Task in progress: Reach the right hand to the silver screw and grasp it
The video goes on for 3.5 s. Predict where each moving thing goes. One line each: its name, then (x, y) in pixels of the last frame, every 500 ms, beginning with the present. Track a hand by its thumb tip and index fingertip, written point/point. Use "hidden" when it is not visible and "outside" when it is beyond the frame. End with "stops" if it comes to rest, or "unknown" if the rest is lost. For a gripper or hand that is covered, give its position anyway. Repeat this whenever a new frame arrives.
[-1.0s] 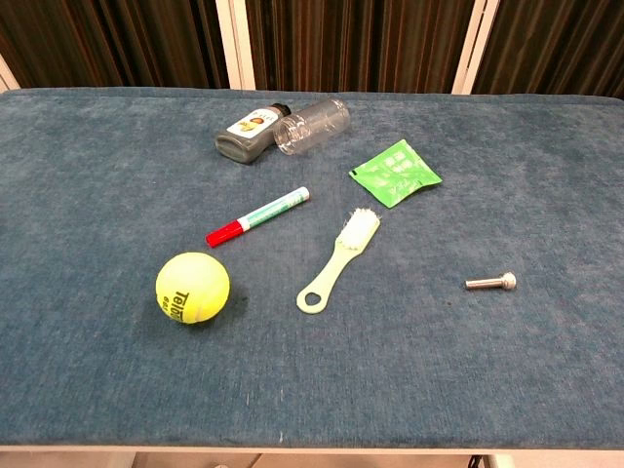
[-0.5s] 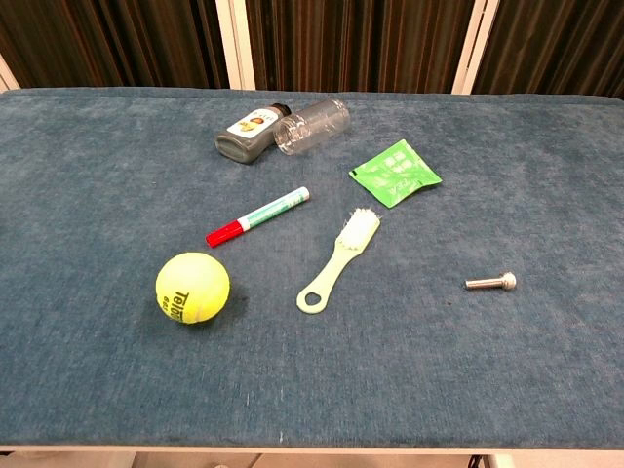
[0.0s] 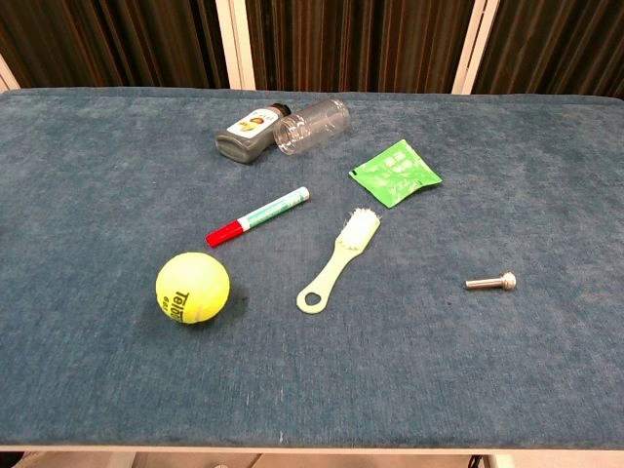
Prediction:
right robot hand: outside outside (559, 269)/(522, 217) (526, 293)/(497, 254) (512, 291)/(493, 262) (499, 291)/(488, 274) stops

